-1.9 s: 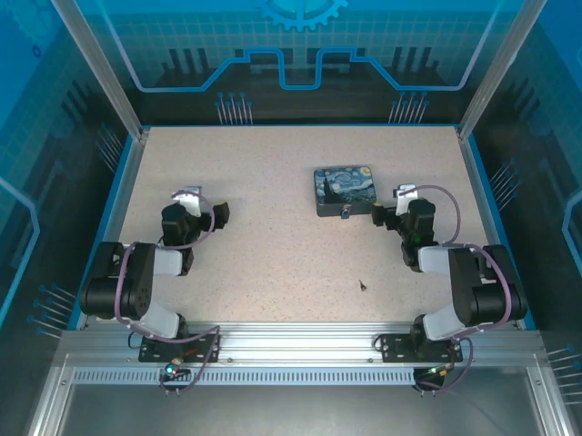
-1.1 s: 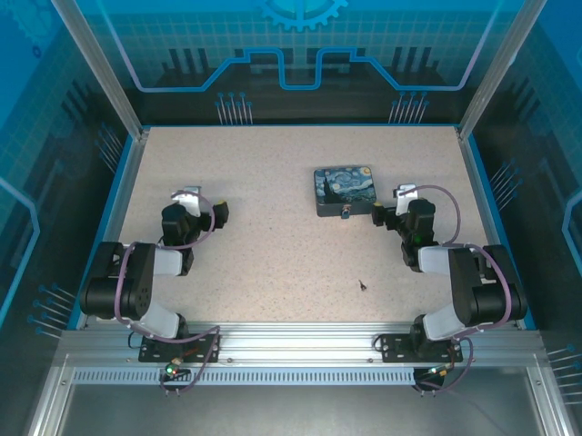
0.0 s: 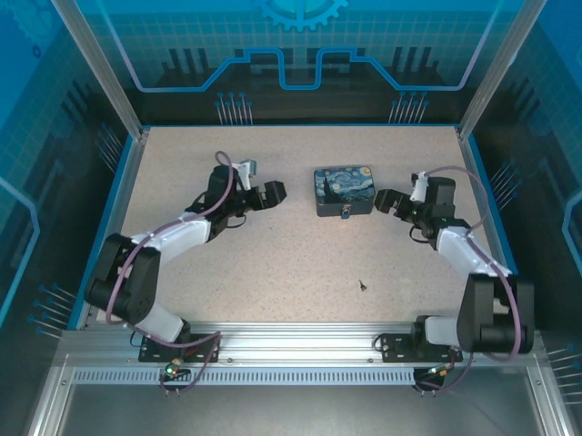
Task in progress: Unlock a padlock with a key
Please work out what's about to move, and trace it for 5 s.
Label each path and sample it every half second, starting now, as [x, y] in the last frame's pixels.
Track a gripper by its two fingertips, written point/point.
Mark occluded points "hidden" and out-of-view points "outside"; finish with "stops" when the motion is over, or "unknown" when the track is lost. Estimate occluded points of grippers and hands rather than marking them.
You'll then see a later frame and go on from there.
Starry Night tin box: [345, 191] [345, 191] [323, 201] [302, 211] [289, 217] stops
small blue padlock: [345, 213] [345, 213] [320, 223] [296, 233] [281, 239] stops
small metal key: [363, 285] [363, 285] [363, 285] [363, 285] [363, 285] [363, 285] [363, 285] [356, 274] [340, 245] [321, 220] [308, 208]
robot's left gripper: [261, 191]/[284, 187] [309, 189]/[328, 185] [307, 191]/[326, 187] [269, 207]/[289, 202] [245, 191]/[269, 185] [229, 181]/[255, 177] [226, 180]/[252, 178] [222, 181]/[250, 178] [225, 180]/[252, 179] [278, 196]/[296, 196] [296, 196]/[307, 195]
robot's right gripper: [382, 196]/[407, 206] [366, 179]/[386, 191] [348, 188]/[366, 196] [309, 216]/[328, 219] [317, 220]/[345, 221] [362, 274]/[386, 279] [367, 285]/[374, 287] [362, 285]/[364, 286] [348, 255]/[348, 255] [325, 213]/[325, 213] [311, 207]/[311, 207]

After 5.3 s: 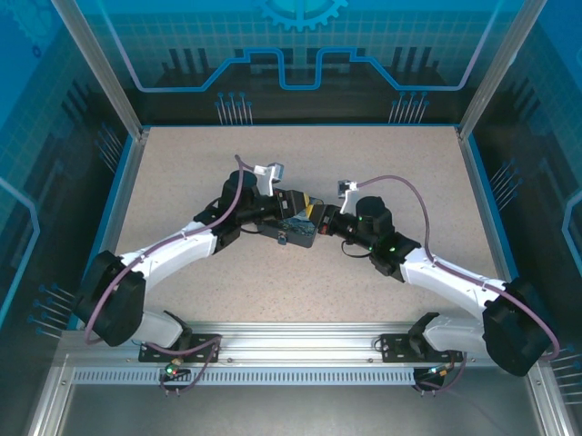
small metal key: [307, 206] [308, 202] [308, 204] [321, 210] [321, 213] [319, 212] [318, 204] [319, 192] [320, 188] [320, 185] [322, 189]
robot's left gripper: [299, 196]/[308, 196] [295, 192]/[307, 192] [298, 194]/[307, 195] [308, 200]/[316, 201] [315, 204]/[322, 205] [319, 205]/[319, 205] [317, 192]/[317, 192] [324, 168]/[324, 168] [324, 166]/[324, 166] [324, 165]/[324, 166] [322, 161]/[326, 169]
robot's right gripper: [310, 206]/[311, 206] [314, 214]/[314, 214] [321, 217]/[321, 217] [316, 222]/[316, 222] [318, 218]/[318, 218] [319, 216]/[319, 216] [333, 204]/[343, 197] [327, 193]/[331, 183] [323, 184]/[325, 177] stops

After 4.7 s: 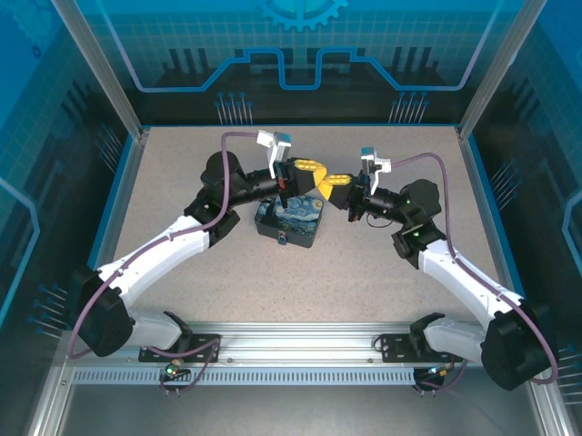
small metal key: [320, 183] [323, 193] [322, 200] [304, 197] [295, 197] [296, 202] [296, 204] hidden hidden hidden hidden
robot's left gripper: [324, 165]/[324, 165] [309, 151]/[316, 163] [257, 188]/[274, 198] [263, 235]/[282, 244] [264, 240]/[285, 253] [270, 240]/[289, 251] [272, 235]/[291, 245] [274, 230]/[291, 239] [283, 232]/[293, 238] [283, 232]/[294, 238] [281, 229]/[291, 233]
robot's right gripper: [321, 179]/[321, 179] [327, 185]/[327, 185] [323, 208]/[323, 208] [299, 208]/[299, 208] [296, 201]/[296, 201] [297, 205]/[297, 205] stops

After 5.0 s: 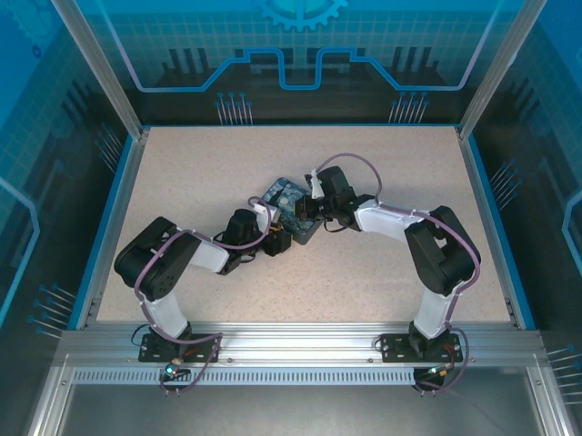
Starry Night tin box: [292, 211] [292, 211] [286, 207] [284, 207] [285, 208] [285, 208] [285, 208] [285, 208] [285, 208] [283, 208] [280, 206]
small metal key: hidden hidden [315, 230] [308, 235] [298, 234] [296, 232] [298, 233] [298, 233] [296, 230] stops
robot's left gripper: [281, 229]/[291, 233] [282, 229]/[287, 231] [282, 225]/[287, 225] [284, 224]/[288, 223] stops
robot's right gripper: [298, 207]/[298, 207] [297, 208]/[297, 208] [314, 213]/[314, 212] [314, 241]/[314, 241] [304, 236]/[304, 236] [301, 235]/[301, 235] [304, 236]/[304, 235] [304, 236]/[304, 236] [303, 233]/[303, 233] stops

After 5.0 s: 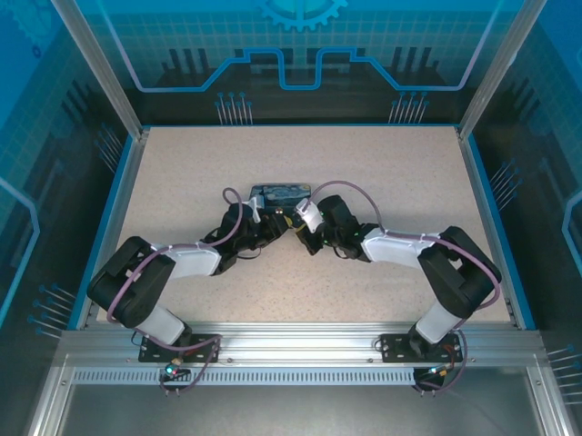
Starry Night tin box: [280, 206] [278, 206] [277, 205] [274, 205] [272, 204] [273, 204] [273, 205] [272, 207] [270, 209] stops
small blue padlock: [287, 219] [286, 218] [284, 217] [283, 217] [283, 217] [285, 219] [286, 222] [284, 229] [280, 231] [276, 229] [273, 232]
small metal key: [294, 227] [293, 227] [291, 226] [290, 224] [291, 223] [292, 225] [292, 227] [290, 232] [288, 235] [284, 237] [280, 239]
robot's left gripper: [285, 222]/[289, 220] [284, 222]/[288, 220] [283, 221]/[286, 219] [282, 220]/[285, 218] [282, 220]/[285, 218] [283, 218]/[286, 216] [288, 227]/[291, 225] [285, 235]/[294, 229] [260, 234]/[274, 224] [257, 247]/[266, 239] [264, 238]/[270, 230]
robot's right gripper: [300, 230]/[300, 230] [299, 229]/[299, 228] [298, 228]/[298, 227] [297, 225]/[297, 225] [295, 224]/[295, 224] [293, 222]/[293, 222] [298, 233]/[298, 233] [294, 238]/[294, 238] [291, 239]/[291, 239] [283, 238]/[283, 238] [281, 243]/[281, 243]

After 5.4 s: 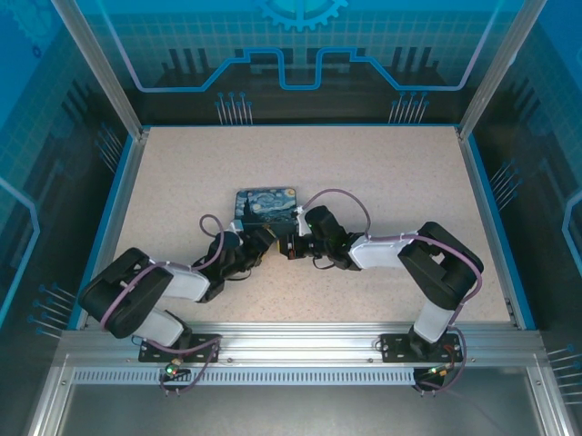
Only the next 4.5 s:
Starry Night tin box: [266, 212] [270, 212] [272, 212] [271, 212] [272, 213] [273, 213] [275, 213] [275, 213] [277, 213] [280, 212]
robot's left gripper: [267, 241]/[273, 233] [273, 235]/[276, 231] [274, 234]/[275, 232] [271, 236]/[272, 234] [274, 237]/[275, 235] [276, 237]/[276, 235] [276, 237]/[276, 235] [276, 237]/[276, 234] [278, 237]/[279, 235] [282, 235]/[282, 233]
robot's right gripper: [280, 243]/[280, 243] [280, 244]/[280, 244] [278, 245]/[286, 245] [288, 250]/[301, 235] [284, 251]/[289, 232] [284, 252]/[286, 237] [284, 247]/[285, 238] [284, 241]/[284, 241] stops

